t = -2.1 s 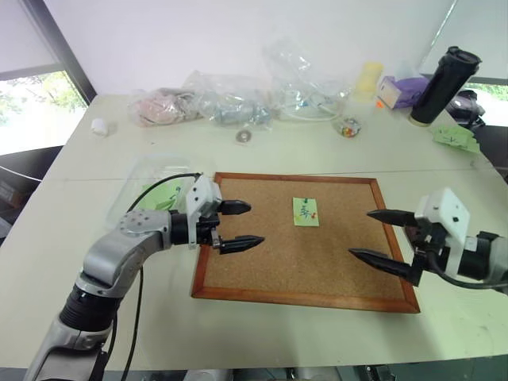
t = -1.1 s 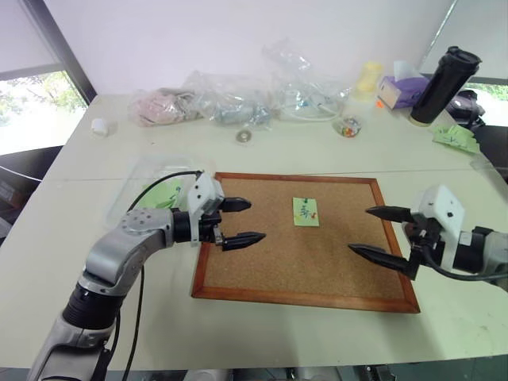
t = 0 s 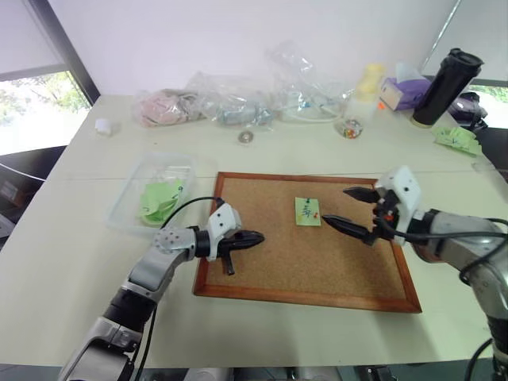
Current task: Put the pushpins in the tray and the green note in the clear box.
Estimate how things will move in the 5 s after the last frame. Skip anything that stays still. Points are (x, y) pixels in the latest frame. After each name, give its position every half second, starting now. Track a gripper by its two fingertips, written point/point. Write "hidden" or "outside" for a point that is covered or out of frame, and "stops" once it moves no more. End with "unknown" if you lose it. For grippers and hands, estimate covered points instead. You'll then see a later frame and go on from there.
green pushpin: (308, 201) (308, 201) (306, 201) (306, 201) (321, 196) (382, 178) hidden (424, 233) hidden hidden hidden
right gripper: (321, 217)/(342, 190) (312, 209)/(329, 192) (306, 202)/(317, 192) (303, 203)/(310, 197) (319, 196)/(321, 194) (391, 189)/(393, 187) (433, 238)/(440, 235) (413, 243)/(440, 234) (360, 231)/(384, 218) (317, 221)/(337, 205) (314, 219)/(327, 209)

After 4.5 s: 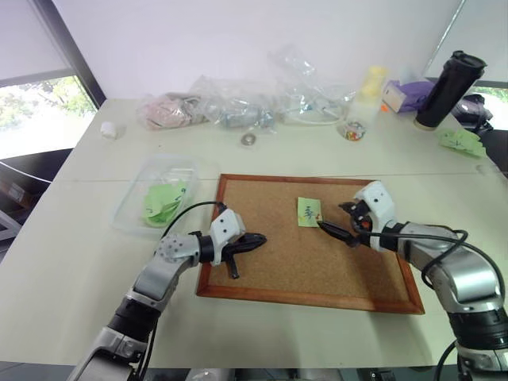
red pushpin: (317, 216) (315, 216) (313, 216) (347, 196) (416, 219) (434, 228) (435, 236) (440, 236) (441, 235) hidden hidden
right gripper: (317, 221)/(337, 205) (314, 219)/(327, 209) (311, 217)/(316, 213) (345, 195)/(347, 193) (414, 218)/(417, 216) (433, 227)/(436, 225) (433, 236)/(436, 234) (413, 237)/(441, 237) (418, 231)/(447, 230) (378, 209)/(403, 201) (315, 217)/(328, 206)

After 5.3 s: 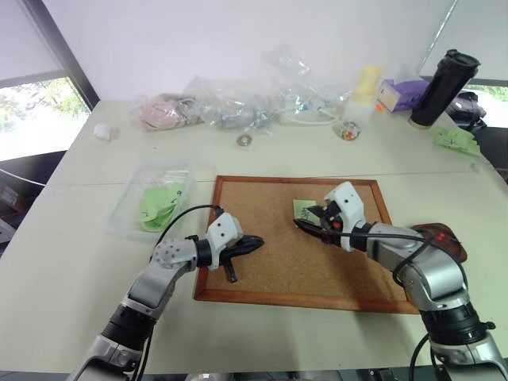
yellow pushpin: (298, 220) (297, 220) (298, 220) (295, 210) (368, 220) (441, 230) (447, 236) (444, 238) (437, 240) hidden (440, 243)
right gripper: (293, 220)/(306, 208) (292, 222)/(302, 215) (295, 220)/(298, 218) (294, 210)/(298, 208) (367, 220)/(370, 218) (439, 230)/(442, 229) (444, 238)/(448, 235) (439, 239)/(444, 237) (424, 240)/(448, 237) (356, 205)/(375, 194) (315, 229)/(332, 218)

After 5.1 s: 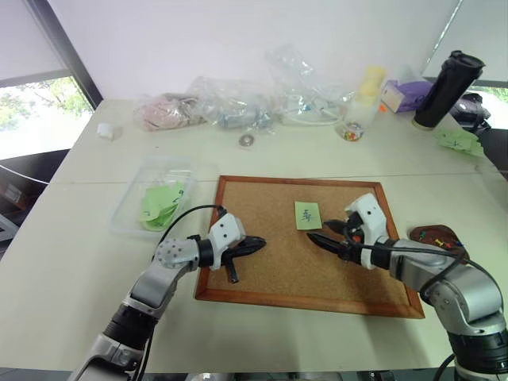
yellow pushpin: (440, 243) (440, 243) (440, 243) (440, 243) (438, 242) (435, 240) hidden hidden hidden hidden (432, 236)
green note: (308, 216) (310, 213) (310, 213) (310, 212) (309, 208) (309, 201) (304, 208) (289, 233) stops
left gripper: (267, 243)/(265, 240) (267, 243)/(265, 240) (267, 243)/(265, 240) (267, 243)/(265, 240) (265, 243)/(264, 240) (263, 243)/(261, 240) (261, 239)/(260, 236) (265, 224)/(263, 220) (273, 229)/(271, 226) (277, 230)/(275, 227) (280, 231)/(279, 228)
right gripper: (306, 233)/(323, 222) (301, 237)/(316, 226) (307, 233)/(323, 221) (306, 233)/(319, 214) (303, 221)/(314, 206) (304, 212)/(307, 210) (299, 212)/(301, 210) (288, 227)/(291, 225) (301, 221)/(305, 217) (292, 228)/(302, 219) (283, 235)/(298, 221)

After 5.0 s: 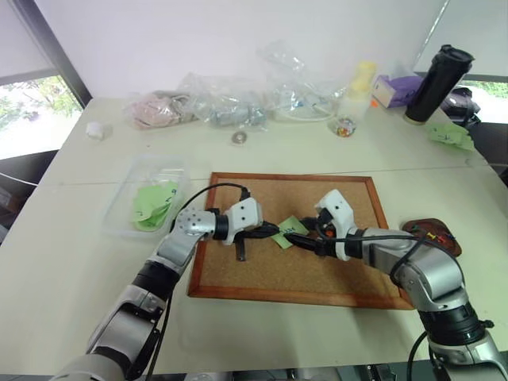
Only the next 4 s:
green note: (290, 232) (291, 230) (294, 225) (293, 225) (288, 216) (278, 193) (233, 174) (182, 189) (152, 198)
left gripper: (280, 231)/(279, 228) (279, 228)/(277, 225) (278, 221)/(275, 210) (288, 232)/(280, 209) (289, 227)/(282, 209) (278, 204)/(276, 200) (235, 181)/(225, 179) (188, 184)/(163, 182) (164, 183)/(132, 179)
right gripper: (283, 235)/(298, 221) (290, 228)/(294, 224) (292, 220)/(294, 219) (290, 220)/(292, 218) (293, 215)/(295, 214) (309, 204)/(311, 202) (313, 193)/(316, 191) (299, 193)/(300, 191) (290, 193)/(291, 190)

